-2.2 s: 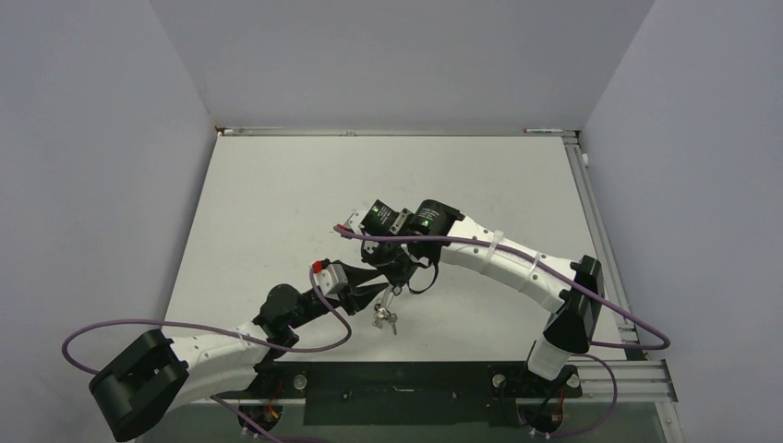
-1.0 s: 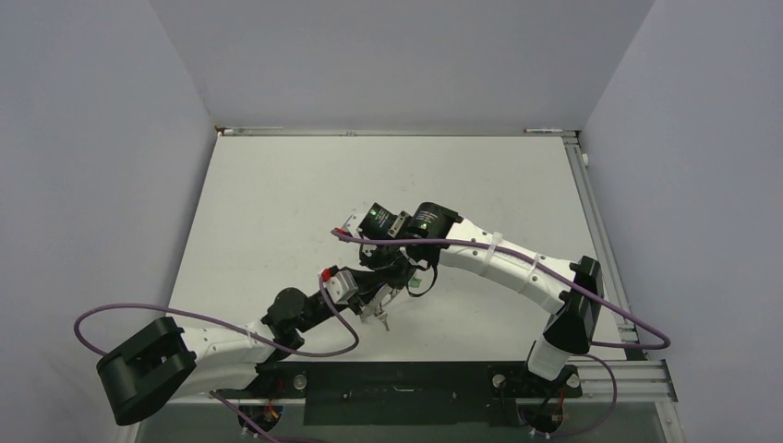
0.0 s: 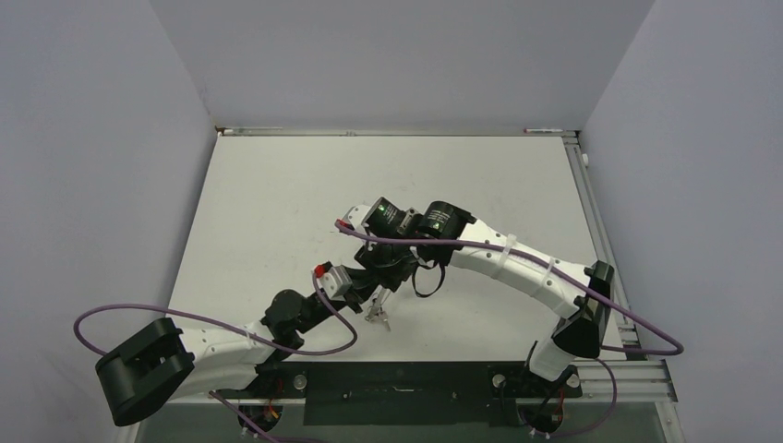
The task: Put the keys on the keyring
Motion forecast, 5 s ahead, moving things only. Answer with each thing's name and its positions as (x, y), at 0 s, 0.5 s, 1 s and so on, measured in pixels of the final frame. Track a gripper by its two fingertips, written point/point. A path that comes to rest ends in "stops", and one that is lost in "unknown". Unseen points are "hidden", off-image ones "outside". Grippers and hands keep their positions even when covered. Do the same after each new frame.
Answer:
large metal keyring: (384, 291) (384, 291) (383, 291) (381, 292) (380, 293) (380, 294) (380, 293) (383, 285) (386, 279) stops
robot's left gripper: (388, 269)/(389, 271) (384, 268)/(385, 271) (382, 273)/(383, 275) (380, 274)/(381, 276) (379, 274)/(381, 276) (380, 274)/(381, 276) (377, 271)/(381, 277) (351, 253)/(374, 279) (362, 263)/(386, 290) (382, 272)/(386, 278) (384, 274)/(387, 277)
robot's right gripper: (384, 285)/(393, 272) (393, 272)/(404, 255) (392, 283)/(396, 268) (391, 281)/(397, 250) (385, 288)/(385, 268) (382, 284)/(382, 278) (381, 282)/(381, 278) (385, 277)/(386, 273) (389, 263)/(391, 260) (389, 266)/(392, 263) (396, 268)/(398, 266)

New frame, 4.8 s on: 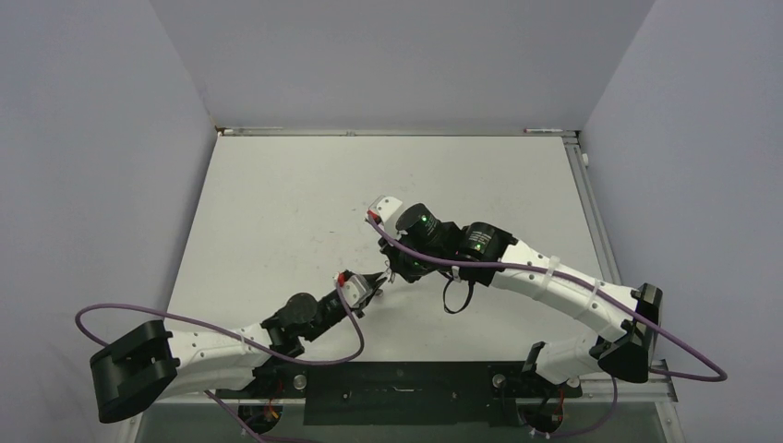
large metal keyring: (388, 277) (391, 276) (396, 280) stops
key with black tag: (361, 312) hidden hidden (411, 312) (401, 310) (396, 311) (396, 311) (397, 311) (398, 310) (394, 310) (387, 313)
second key with black tag: (391, 277) (398, 279) (401, 280) (407, 281) (407, 281) (405, 280) hidden hidden hidden hidden hidden
robot's left gripper: (385, 273)/(387, 276) (383, 270)/(385, 273) (376, 264)/(388, 278) (379, 266)/(396, 297) (389, 264)/(407, 293) (390, 260)/(409, 286) (400, 258)/(413, 275) (401, 258)/(413, 275) (404, 263)/(411, 274) stops
robot's right gripper: (392, 268)/(394, 265) (397, 269)/(400, 267) (401, 272)/(404, 269) (408, 272)/(411, 269) (404, 274)/(407, 271) (402, 271)/(405, 269) (401, 273)/(404, 271) (402, 272)/(405, 270) (404, 276)/(407, 273) (404, 276)/(408, 273) (397, 270)/(413, 258)

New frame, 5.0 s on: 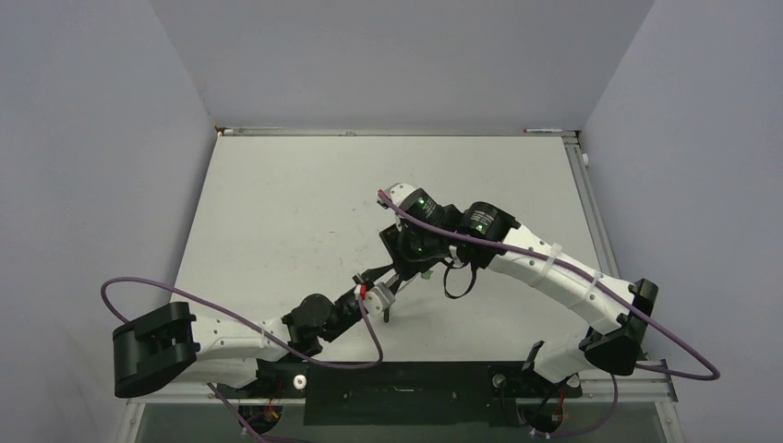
key with black tag: (387, 313) (377, 312) (374, 307) (374, 310) (374, 312) (374, 311) (375, 296) (386, 311) (386, 313) (384, 308) (380, 305)
robot's left gripper: (402, 261)/(408, 270) (395, 259)/(402, 266) (388, 257)/(395, 264) (386, 257)/(393, 265) (388, 258)/(394, 266) (374, 247)/(399, 278) (382, 257)/(401, 288) (389, 250)/(406, 274) (394, 252)/(403, 264) stops
robot's right gripper: (397, 270)/(414, 258) (382, 270)/(396, 259) (376, 266)/(387, 258) (382, 264)/(391, 258) (384, 266)/(387, 263) (392, 262)/(395, 260) (394, 248)/(398, 246) (393, 256)/(396, 254) stops

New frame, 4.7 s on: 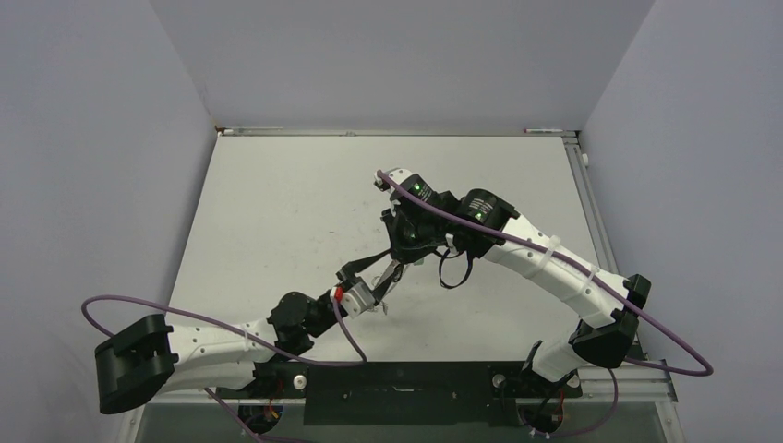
large metal keyring: (390, 274) (389, 273) (388, 271) (389, 268) (393, 262) (402, 252) (404, 248) (402, 250) (401, 252) stops
key with black tag: (383, 306) (378, 304) (377, 303) (378, 299) (382, 290) (393, 277) (392, 275) hidden hidden hidden hidden
robot's left gripper: (392, 250)/(403, 264) (390, 249)/(408, 273) (391, 244)/(407, 262) (388, 246)/(398, 256) (364, 245)/(386, 271) (380, 249)/(396, 269) (397, 244)/(407, 255) (405, 240)/(415, 250) (405, 234)/(411, 239) stops
robot's right gripper: (392, 256)/(396, 254) (391, 255)/(394, 253) (388, 254)/(391, 252) (389, 251)/(393, 249) (402, 238)/(406, 237) (412, 225)/(416, 226) (414, 226)/(418, 227) (410, 228)/(414, 230) stops

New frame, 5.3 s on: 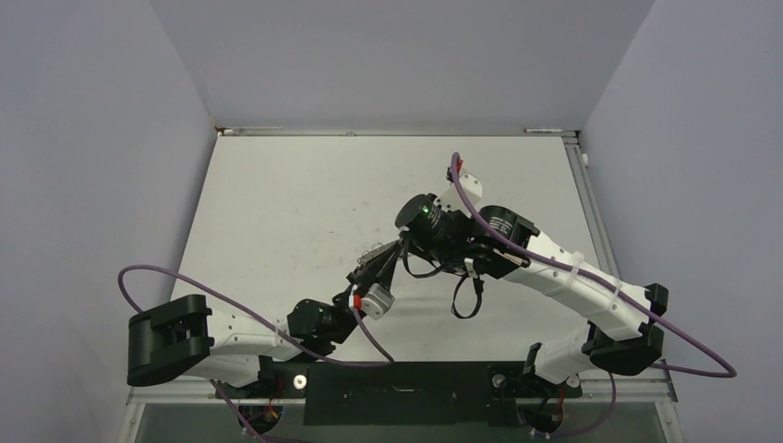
large metal keyring: (395, 255) (394, 256) (406, 249) (406, 253) (397, 267) (390, 276) (387, 276) (388, 280) (386, 277) (383, 275) (381, 273)
key with green tag: hidden hidden (445, 261) hidden hidden (426, 279) hidden (423, 280) hidden hidden hidden
key with black tag: hidden hidden (390, 268) (394, 273) (382, 291) (374, 305) (365, 306) (377, 313) (377, 302) stops
second key with black tag: hidden hidden (415, 247) (415, 253) (410, 263) hidden hidden hidden hidden hidden hidden
robot's left gripper: (400, 240)/(403, 242) (396, 243)/(398, 245) (382, 256)/(394, 271) (362, 246)/(392, 288) (379, 241)/(406, 279) (384, 241)/(403, 269) (394, 256)/(405, 279) (393, 259)/(402, 277) (392, 264)/(395, 268) (390, 263)/(392, 266) (384, 258)/(386, 261)
robot's right gripper: (404, 233)/(408, 235) (400, 234)/(404, 236) (419, 224)/(423, 226) (419, 232)/(423, 233) (397, 253)/(401, 253) (388, 264)/(392, 263) (387, 262)/(391, 261) (387, 263)/(391, 263) (386, 264)/(391, 263) (374, 263)/(390, 259) (381, 265)/(404, 255)

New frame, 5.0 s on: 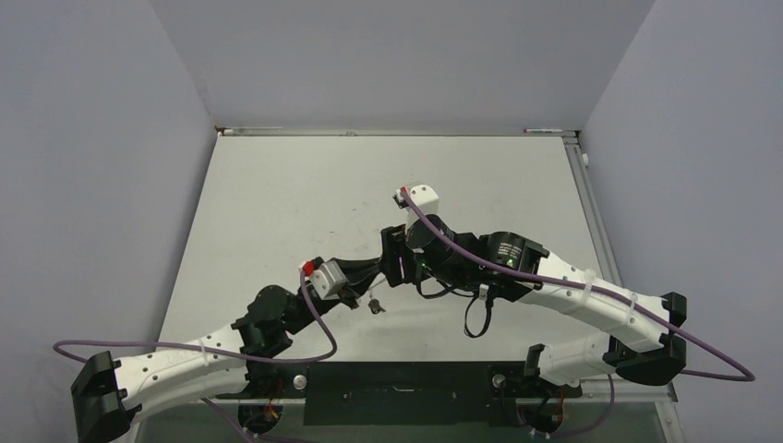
large metal keyring: (380, 273) (379, 273) (379, 273) (378, 272) (380, 271) (383, 271) (385, 274) (397, 263) (405, 255) (404, 253) (416, 243)
key with black tag: (376, 306) (382, 304) (378, 301) (367, 297) (369, 302) (372, 307) hidden (387, 272) (385, 270) (382, 268) (386, 255)
second key with black tag: hidden hidden hidden hidden hidden hidden hidden (416, 253) (415, 255) (417, 256) (439, 247)
robot's left gripper: (384, 258)/(386, 261) (387, 256)/(389, 258) (387, 255)/(389, 258) (386, 254)/(388, 257) (385, 254)/(387, 258) (387, 260)/(390, 266) (389, 263)/(391, 267) (383, 260)/(396, 297) (340, 258)/(369, 296) (325, 270)/(355, 304) (327, 270)/(357, 302)
robot's right gripper: (381, 266)/(404, 257) (378, 261)/(393, 254) (381, 256)/(392, 251) (380, 256)/(384, 254) (381, 257)/(385, 255) (391, 262)/(394, 260) (394, 273)/(397, 270) (404, 249)/(408, 248) (402, 237)/(405, 237) (420, 244)/(424, 244) (442, 230)/(454, 235)

